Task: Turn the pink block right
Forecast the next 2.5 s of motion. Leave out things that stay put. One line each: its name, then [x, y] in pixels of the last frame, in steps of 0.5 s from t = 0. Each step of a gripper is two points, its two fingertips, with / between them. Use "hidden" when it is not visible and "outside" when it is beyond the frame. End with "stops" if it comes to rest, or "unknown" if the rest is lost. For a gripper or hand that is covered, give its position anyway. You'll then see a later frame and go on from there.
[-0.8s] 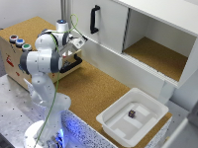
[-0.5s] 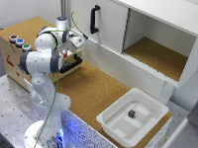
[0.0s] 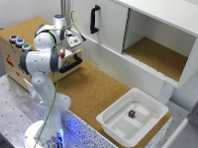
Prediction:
gripper: [65, 51]/[61, 53] [64, 50]/[61, 50] [64, 51]/[61, 50] [65, 51]/[62, 49] [67, 51]/[62, 47] [62, 48]/[54, 45]

